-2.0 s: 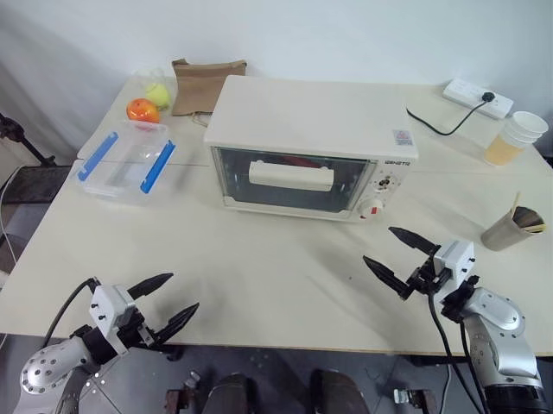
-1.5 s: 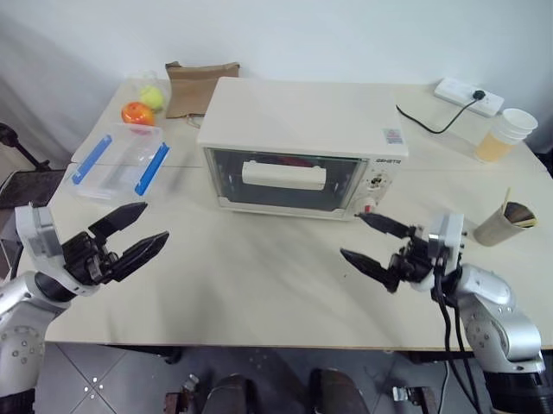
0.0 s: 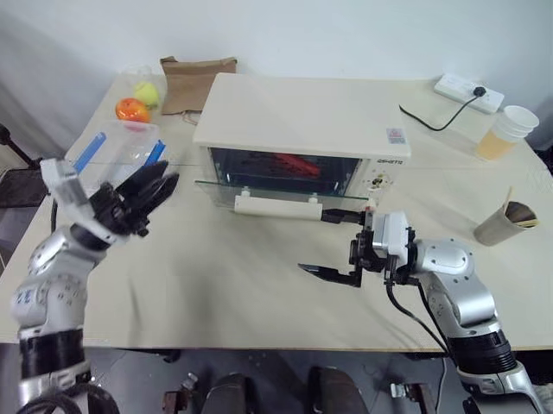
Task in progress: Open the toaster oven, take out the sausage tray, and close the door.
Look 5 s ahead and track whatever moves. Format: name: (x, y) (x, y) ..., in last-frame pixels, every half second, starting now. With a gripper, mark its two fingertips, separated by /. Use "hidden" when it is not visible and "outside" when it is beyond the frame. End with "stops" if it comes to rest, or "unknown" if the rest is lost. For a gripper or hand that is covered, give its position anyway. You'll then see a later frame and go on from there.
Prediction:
glass oven door with white handle: (279, 196) (276, 197) (287, 236) (281, 247) (281, 247) (275, 248) (270, 248) (268, 250) (264, 251) (270, 248) (285, 250)
metal baking tray: (286, 153) (283, 153) (298, 154) (289, 154) (289, 154) (282, 154) (276, 154) (274, 154) (269, 156) (272, 186) (286, 203)
red sausage: (297, 163) (295, 163) (308, 164) (300, 163) (300, 163) (292, 163) (288, 163) (286, 164) (279, 168) (288, 194) (306, 207)
red sausage: hidden hidden hidden hidden hidden hidden hidden hidden hidden (260, 171) (273, 187)
white toaster oven: (301, 143) (298, 143) (314, 144) (304, 144) (304, 144) (296, 142) (289, 142) (288, 142) (281, 141) (290, 142) (308, 145)
left gripper: (168, 161)/(179, 174) (210, 163)/(215, 166) (232, 211)/(237, 215) (243, 241)/(245, 248) (188, 215)/(212, 242) (177, 222)/(205, 246) (181, 222)/(208, 248) (188, 218)/(214, 247) (202, 168)/(227, 201) (195, 172)/(220, 200) (200, 199)/(222, 224)
right gripper: (298, 265)/(314, 214) (296, 267)/(313, 216) (360, 295)/(375, 252) (352, 251)/(377, 210) (283, 216)/(307, 176) (273, 171)/(278, 154) (274, 171)/(276, 166) (271, 173)/(273, 168) (264, 182)/(265, 178) (272, 214)/(272, 210) (288, 233)/(287, 228)

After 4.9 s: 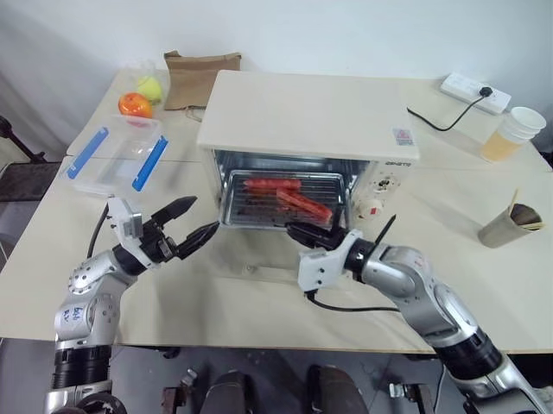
glass oven door with white handle: (283, 248) (293, 257) (290, 249) (285, 244) (282, 244) stops
metal baking tray: (284, 199) (291, 219) (290, 212) (291, 213) (292, 223) (285, 225) (279, 226) (258, 229) (202, 246) (121, 254) (109, 231)
red sausage: (304, 204) (312, 221) (311, 213) (312, 214) (312, 222) (305, 222) (300, 221) (284, 235) (232, 249) (158, 250) (134, 226)
red sausage: (272, 184) (277, 201) (277, 194) (276, 196) (275, 207) (266, 209) (260, 210) (247, 225) (195, 245) (118, 265) (97, 248)
left gripper: (197, 198)/(219, 223) (210, 204)/(231, 229) (218, 179)/(238, 205) (222, 166)/(242, 191) (217, 195)/(231, 211) (236, 220)/(238, 228) (248, 236)/(245, 241) (233, 242)/(230, 247) (181, 265)/(180, 270) (115, 286)/(117, 291) (113, 262)/(115, 267)
right gripper: (286, 229)/(285, 224) (296, 248)/(295, 242) (297, 240)/(295, 235) (299, 241)/(297, 236) (303, 252)/(301, 247) (299, 254)/(295, 248) (295, 254)/(292, 248) (303, 271)/(305, 242) (332, 277)/(339, 238) (367, 269)/(375, 246) (350, 268)/(351, 262)

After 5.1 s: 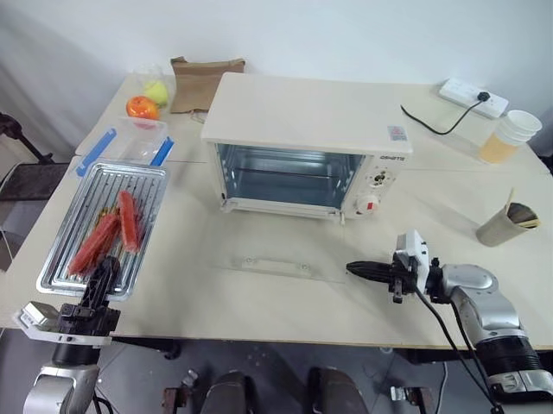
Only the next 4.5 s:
glass oven door with white handle: (281, 242) (283, 229) (287, 177) (290, 178) (292, 177) (296, 178) (303, 181) (306, 182) (289, 181) (291, 181)
metal baking tray: (106, 227) (112, 219) (123, 221) (152, 248) (227, 260) (274, 265) (288, 272) (295, 274) (280, 270) (282, 273)
red sausage: (129, 221) (137, 213) (146, 215) (176, 246) (240, 267) (282, 277) (297, 286) (307, 290) (292, 287) (294, 290)
red sausage: (93, 244) (106, 237) (115, 238) (139, 261) (205, 265) (250, 265) (265, 270) (271, 269) (260, 267) (260, 269)
white toaster oven: (305, 141) (307, 141) (307, 141) (310, 142) (312, 142) (317, 144) (324, 148) (327, 149) (309, 145) (312, 144)
left gripper: (112, 257)/(115, 262) (120, 248)/(122, 253) (126, 249)/(129, 254) (145, 272)/(147, 277) (205, 278)/(204, 283) (246, 275)/(244, 280) (261, 278)/(258, 283) (272, 273)/(265, 280) (205, 263)/(208, 279) (144, 251)/(163, 282)
right gripper: (347, 268)/(347, 265) (335, 256)/(335, 252) (337, 194)/(338, 190) (357, 257)/(364, 226) (386, 303)/(394, 252) (397, 312)/(406, 259) (399, 315)/(409, 263) (399, 316)/(410, 264) (393, 309)/(400, 258) (387, 299)/(391, 249)

